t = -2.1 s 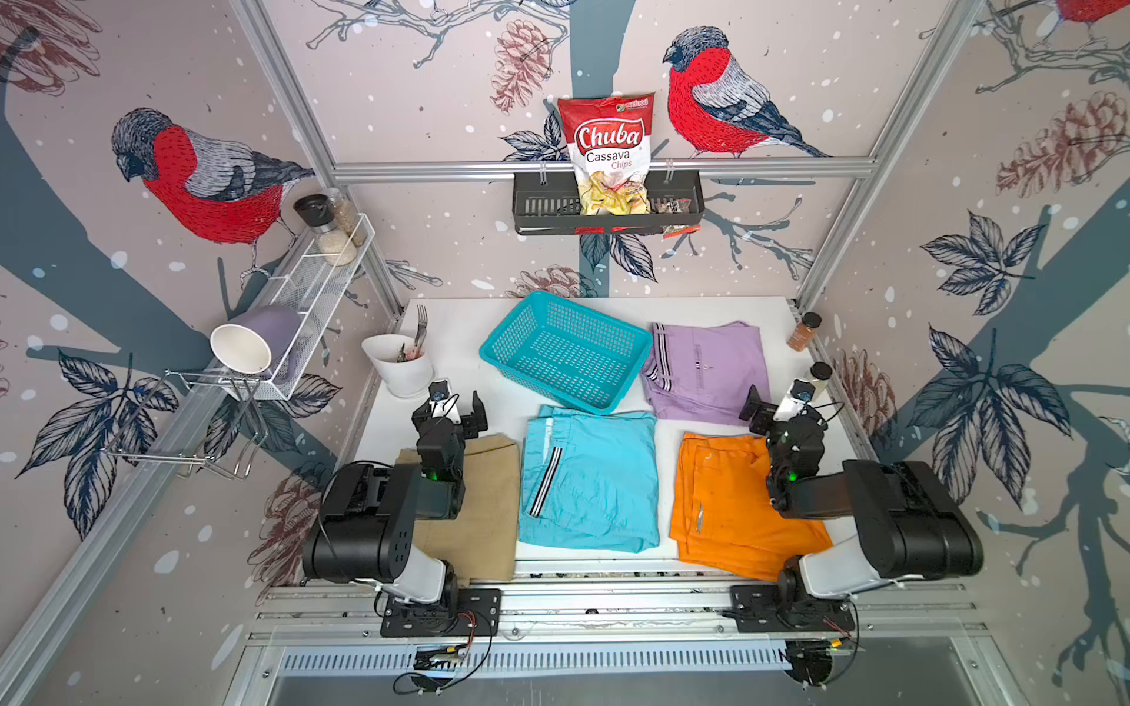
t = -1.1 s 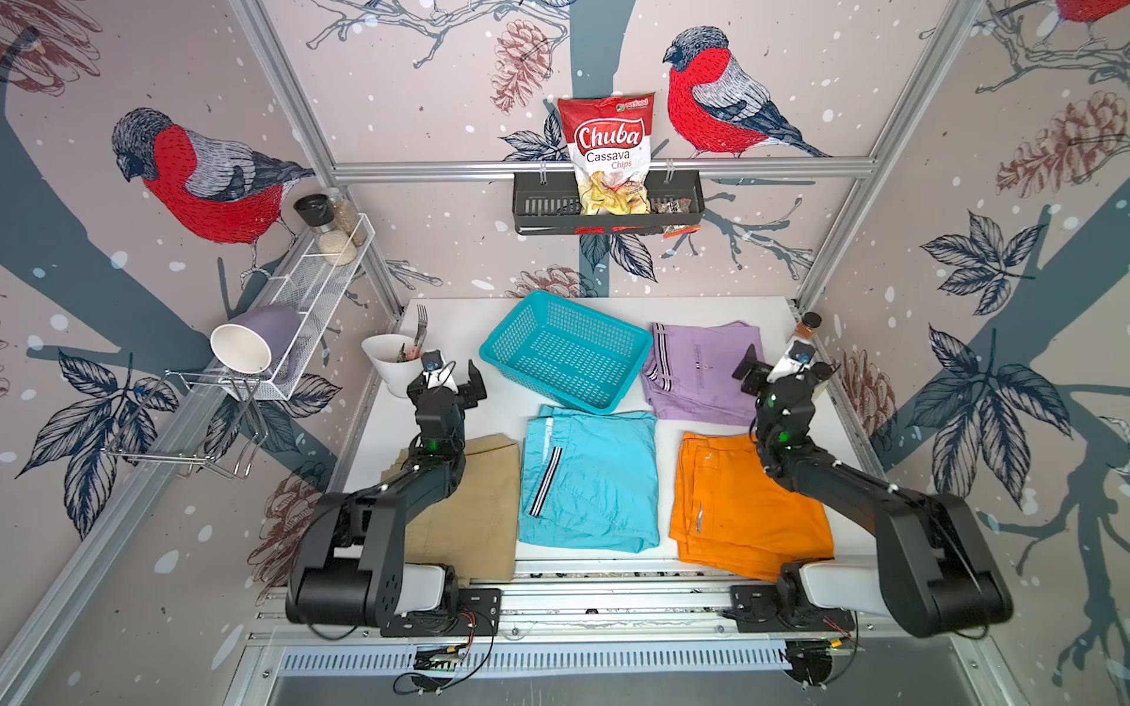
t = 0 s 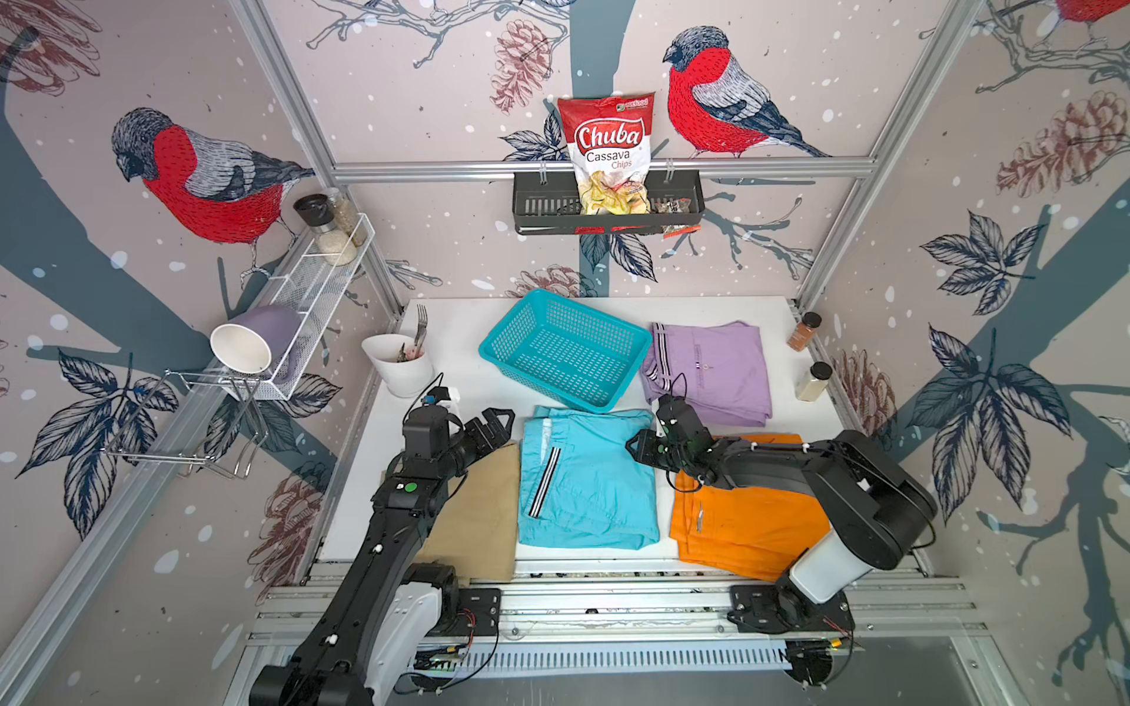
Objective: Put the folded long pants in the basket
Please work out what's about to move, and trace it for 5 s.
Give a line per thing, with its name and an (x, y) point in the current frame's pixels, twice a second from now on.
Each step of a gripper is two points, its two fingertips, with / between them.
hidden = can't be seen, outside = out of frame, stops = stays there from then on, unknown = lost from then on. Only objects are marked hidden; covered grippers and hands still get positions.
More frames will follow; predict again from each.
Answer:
folded turquoise pants: (590, 478) (607, 472) (611, 471) (609, 471) (602, 475) (597, 372) (590, 330) (577, 335) stops
robot's left gripper: (484, 432)/(513, 413) (525, 451)/(554, 438) (538, 463)/(570, 450) (562, 459)/(567, 456) (569, 450)/(574, 449) (565, 344)/(570, 342) (561, 301)/(565, 299) (546, 313)/(549, 310) (535, 338)/(539, 335) stops
robot's right gripper: (626, 445)/(639, 449) (653, 440)/(656, 441) (651, 440)/(655, 441) (649, 439)/(652, 440) (633, 439)/(636, 439) (644, 356)/(647, 357) (632, 313)/(635, 314) (619, 324)/(622, 325) (614, 331)/(616, 332) stops

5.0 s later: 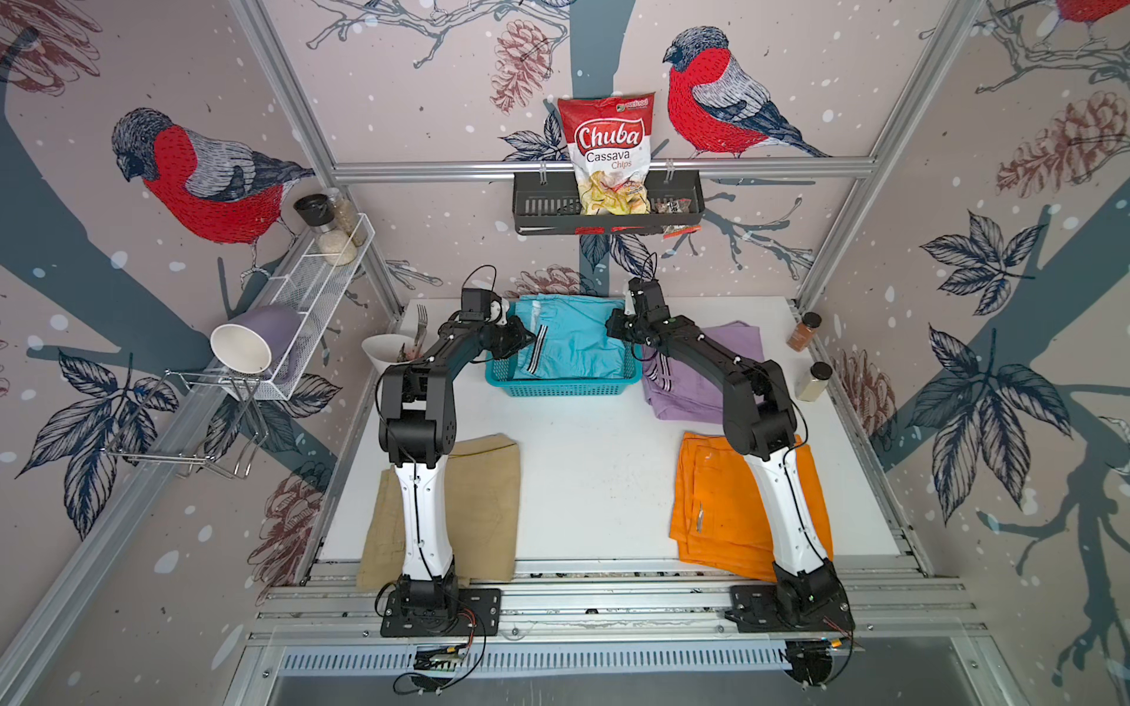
folded khaki pants: (445, 514) (445, 514) (445, 514) (445, 514) (445, 514) (445, 514) (445, 514) (511, 495) (565, 477) stops
robot's left gripper: (530, 340)/(533, 338) (529, 345)/(532, 342) (523, 352)/(527, 348) (529, 353)/(532, 350) (504, 333)/(532, 312) (477, 380)/(514, 361) (443, 422)/(484, 402) (444, 424)/(486, 404) (482, 451)/(514, 429) (493, 476)/(528, 456) (504, 464)/(534, 448)
robot's right gripper: (607, 326)/(610, 327) (607, 329)/(610, 330) (606, 336)/(609, 337) (607, 344)/(615, 346) (610, 300)/(638, 306) (563, 423)/(596, 418) (497, 494)/(525, 486) (546, 474)/(548, 473) (628, 452)/(631, 452) (632, 456)/(635, 456) (622, 458)/(625, 458)

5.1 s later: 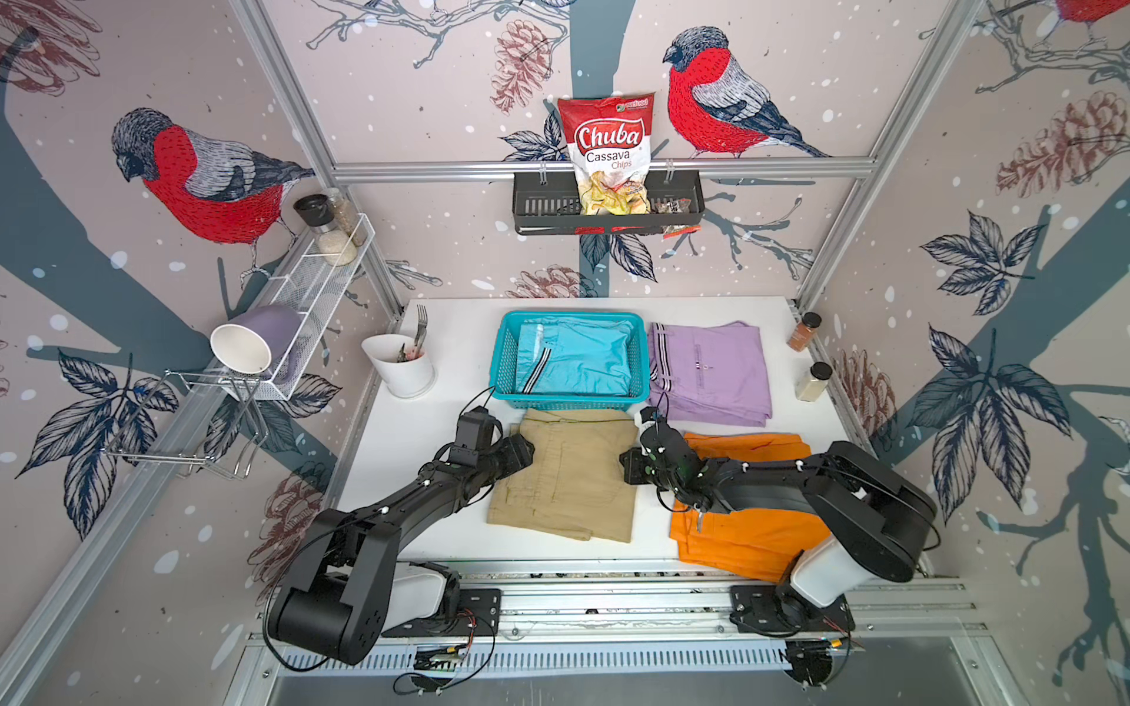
folded khaki pants: (569, 473) (565, 474) (573, 428) (589, 358) (582, 354) stops
robot's left gripper: (508, 464)/(533, 450) (517, 465)/(521, 462) (515, 418)/(519, 416) (536, 336)/(540, 333) (535, 330)/(539, 327) (529, 352)/(533, 349) (531, 358)/(534, 355) (523, 367)/(535, 356) (536, 360)/(568, 337) (599, 479)/(637, 478) (659, 501)/(698, 505)
robot's right gripper: (620, 458)/(623, 458) (617, 454)/(620, 454) (613, 418)/(616, 417) (646, 329)/(649, 330) (620, 318)/(623, 319) (618, 341)/(621, 342) (614, 347)/(617, 347) (610, 338)/(622, 338) (618, 300)/(651, 301) (718, 355)/(757, 369) (726, 347)/(763, 363)

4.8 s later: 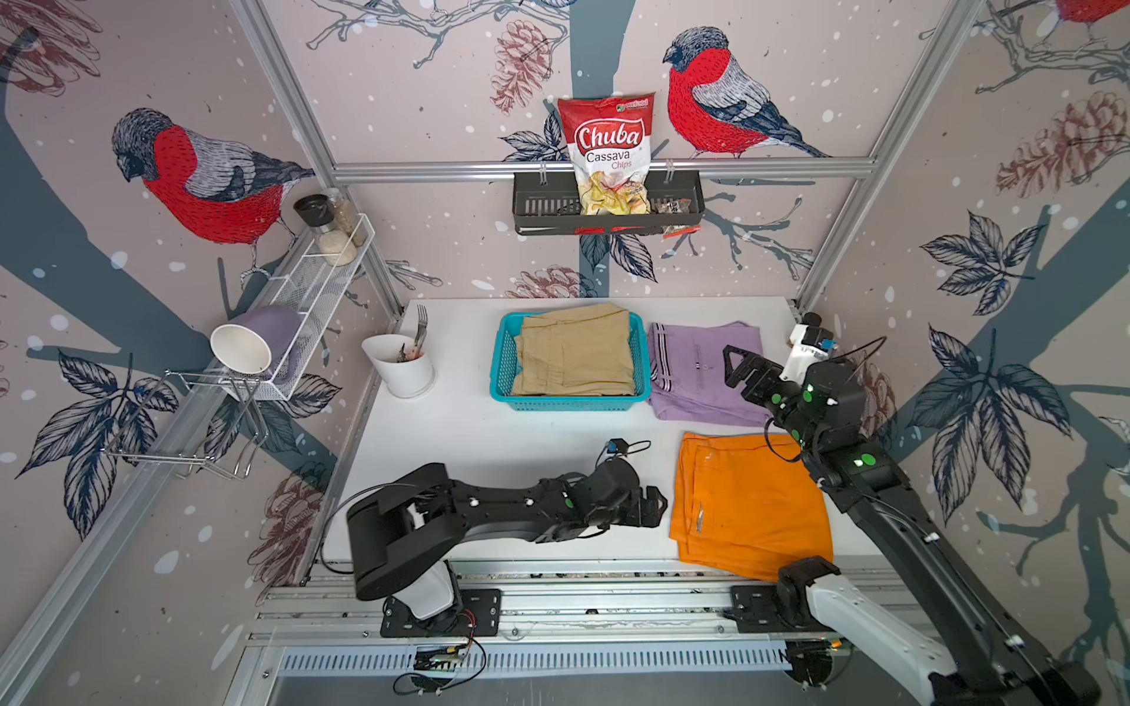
folded orange pants: (750, 505) (756, 505) (729, 507) (630, 484) (620, 480) (609, 475) (602, 450) (590, 370) (583, 348) (572, 349) (574, 349)
robot's left gripper: (628, 501)/(667, 503) (694, 497)/(730, 501) (671, 501)/(676, 501) (577, 485)/(583, 484) (566, 488)/(572, 487) (553, 491)/(559, 489) (549, 446)/(555, 444) (529, 373)/(534, 370) (525, 348)/(530, 345) (521, 359)/(525, 356) (521, 365)/(525, 362)
robot's right gripper: (726, 348)/(763, 363) (730, 346)/(766, 362) (731, 346)/(768, 362) (706, 385)/(738, 399) (657, 450)/(682, 458) (647, 455)/(651, 456) (645, 421)/(649, 422) (648, 342)/(652, 344) (628, 317)/(632, 319) (614, 337)/(619, 338) (614, 341)/(618, 342)

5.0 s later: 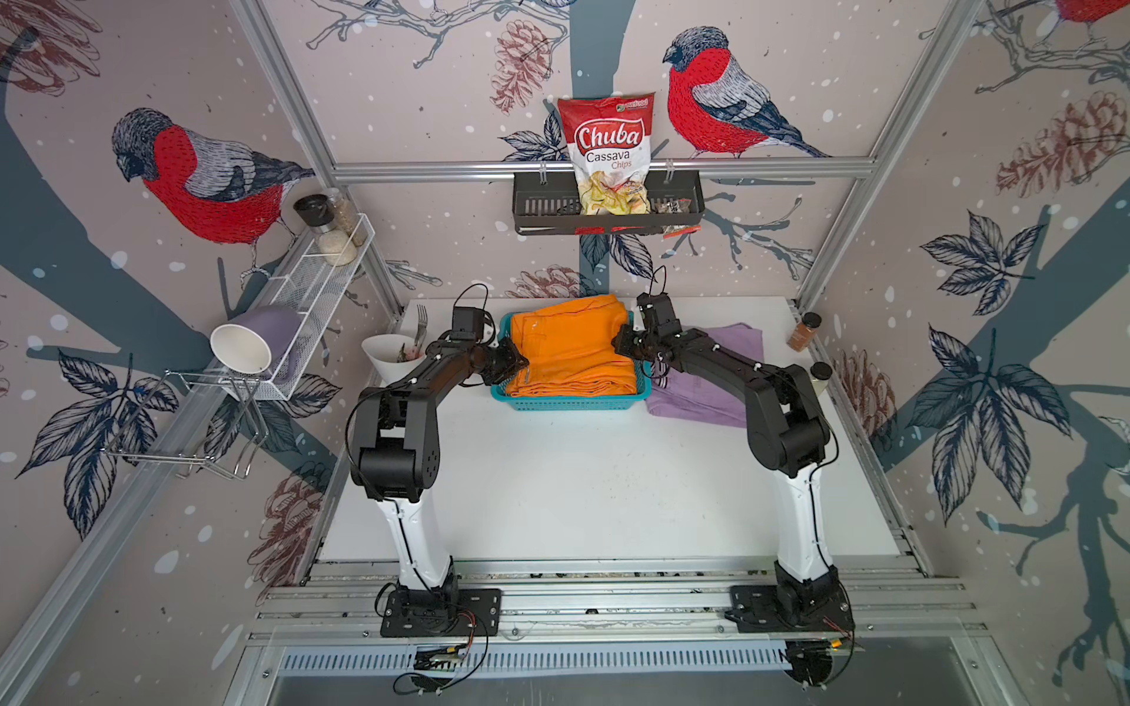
robot's left gripper: (521, 365)/(525, 362) (484, 410)/(513, 387) (500, 471)/(523, 449) (503, 480)/(525, 456) (509, 481)/(530, 459) (512, 480)/(532, 460) (545, 478)/(569, 464) (553, 481)/(579, 467) (564, 481)/(592, 468) stops
robot's right gripper: (614, 341)/(618, 342) (642, 312)/(670, 319) (724, 428)/(750, 454) (707, 404)/(721, 428) (718, 426)/(719, 428) (724, 437)/(725, 438) (713, 444)/(729, 469) (712, 421)/(726, 442) (716, 424)/(716, 424) (687, 417)/(712, 447) (693, 395)/(714, 427)

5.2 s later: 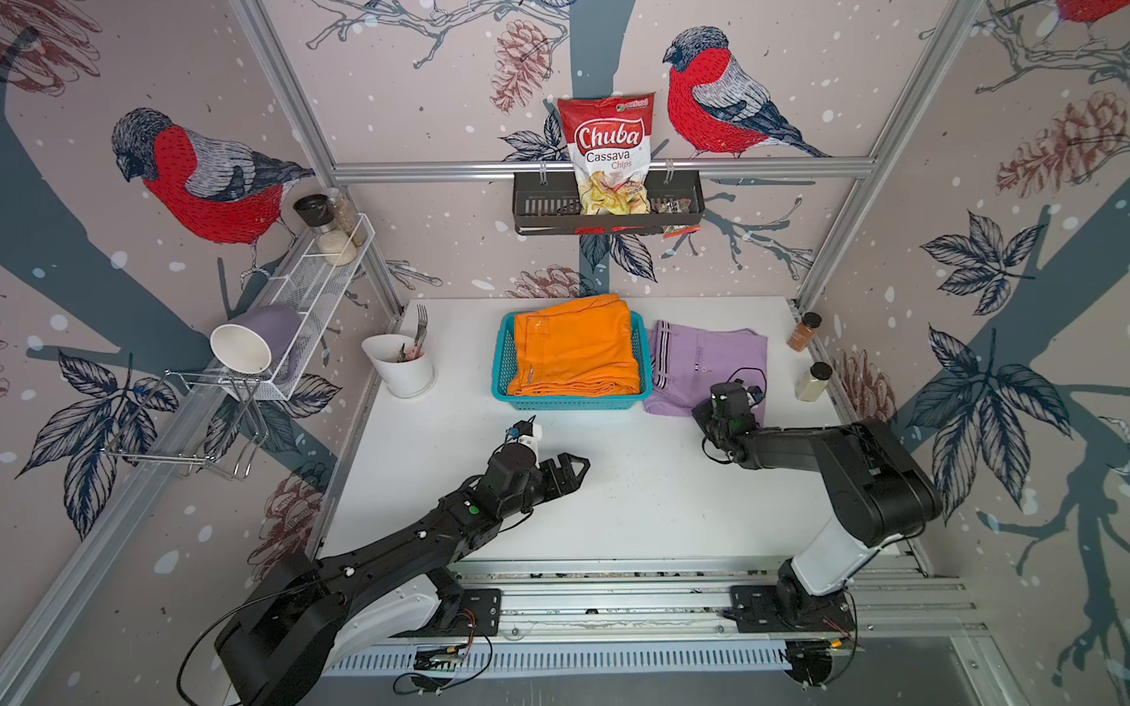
folded purple pants: (708, 374) (702, 413) (696, 444) (688, 468) (683, 480) (677, 487) (635, 491) (621, 489) (616, 487) (609, 460) (600, 404)
robot's left gripper: (560, 475)/(588, 463) (560, 473)/(589, 462) (569, 461)/(601, 452) (585, 459)/(618, 450) (612, 457)/(643, 453) (627, 463)/(631, 463) (580, 470)/(584, 469) (560, 471)/(564, 470) (560, 471)/(564, 470) (561, 442)/(565, 442) (546, 372)/(550, 371)
robot's right gripper: (698, 408)/(704, 417) (691, 458)/(693, 460) (687, 505)/(689, 506) (672, 529)/(674, 530) (678, 539)/(681, 540) (665, 523)/(689, 529) (691, 488)/(718, 499) (682, 480)/(710, 496) (671, 481)/(672, 482) (663, 455)/(665, 456) (655, 373)/(658, 374)

